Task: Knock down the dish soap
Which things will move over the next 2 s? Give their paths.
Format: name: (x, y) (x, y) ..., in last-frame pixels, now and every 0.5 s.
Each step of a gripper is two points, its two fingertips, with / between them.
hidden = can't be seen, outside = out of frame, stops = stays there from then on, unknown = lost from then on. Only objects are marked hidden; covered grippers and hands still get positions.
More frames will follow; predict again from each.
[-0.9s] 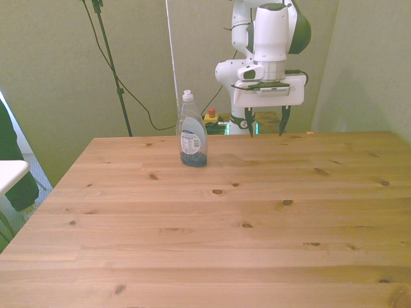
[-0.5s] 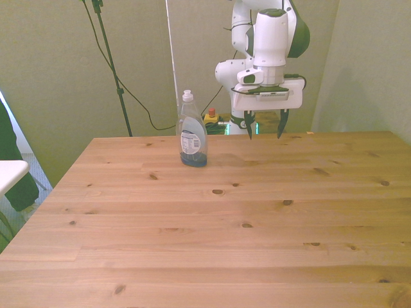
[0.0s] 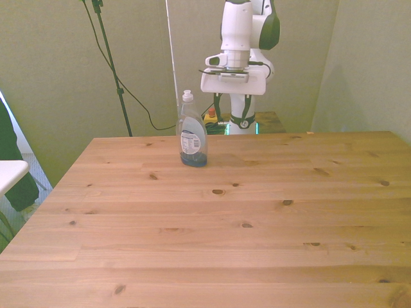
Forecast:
clear dish soap bottle: (192, 133) (192, 133) (198, 147) (205, 161) (211, 175)
robot gripper: (220, 122)/(243, 123) (196, 121)/(209, 122) (195, 130)/(205, 130) (195, 139)/(201, 139) (195, 148)/(196, 148)

